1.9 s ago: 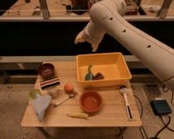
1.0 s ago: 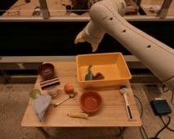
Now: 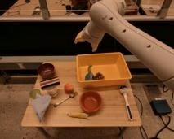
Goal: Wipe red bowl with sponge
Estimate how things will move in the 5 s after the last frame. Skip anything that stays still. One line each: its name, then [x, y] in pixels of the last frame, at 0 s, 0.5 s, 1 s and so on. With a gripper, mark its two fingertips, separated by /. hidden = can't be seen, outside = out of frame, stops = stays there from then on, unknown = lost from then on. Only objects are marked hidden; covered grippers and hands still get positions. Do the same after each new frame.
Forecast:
teal sponge: [89, 78] [89, 78] [89, 78] [89, 78] [89, 78] [89, 78] [89, 78] [89, 78] [88, 78] [88, 78] [87, 70]
robot's right gripper: [94, 50]/[77, 43] [96, 57]/[80, 49] [96, 69]/[81, 63] [97, 73]/[83, 68] [96, 76]/[82, 72] [95, 78]/[81, 76] [95, 80]/[82, 77] [95, 83]/[82, 80] [90, 84]/[85, 83] [89, 82]/[88, 81] [90, 71]/[89, 71]

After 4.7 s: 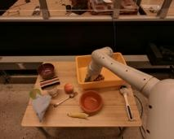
teal sponge: [88, 78] [87, 66] [86, 75] [85, 84] [85, 93] [86, 103] [88, 106] [91, 105] [94, 104] [93, 99] [90, 100]
robot's right gripper: [89, 78]/[88, 78] [90, 68]/[89, 67] [89, 72]/[88, 72] [89, 86]/[88, 85] [88, 93]/[87, 93] [89, 106]/[88, 106] [90, 111]/[89, 110] [94, 108]/[93, 107] [97, 106]/[96, 105] [96, 100]/[95, 99] [88, 99]/[88, 98]

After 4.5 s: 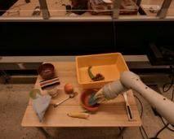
teal sponge: [93, 99] [90, 100] [87, 101] [91, 103] [92, 97] [88, 93] [88, 97] [92, 96] [95, 94] [92, 95] [89, 96]
red bowl: [91, 100] [91, 99] [90, 98] [90, 98] [89, 97] [92, 94] stops
robot's right gripper: [96, 100]/[95, 99] [88, 99]/[88, 98] [88, 102]/[87, 101] [95, 106]/[94, 105] [95, 98]/[94, 97] [89, 93]/[88, 92] [89, 98]/[88, 97] [96, 101]/[95, 100] [97, 94]/[96, 93] [91, 92]/[90, 91] [86, 94]/[85, 94]

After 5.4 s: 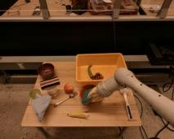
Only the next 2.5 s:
teal sponge: [87, 97] [93, 98] [91, 95] [87, 92] [85, 95] [88, 98]
robot's right gripper: [90, 99]/[89, 98] [96, 101]/[95, 100] [95, 97]/[94, 96] [89, 93]/[88, 92] [88, 97]/[87, 96] [92, 100]/[91, 100]

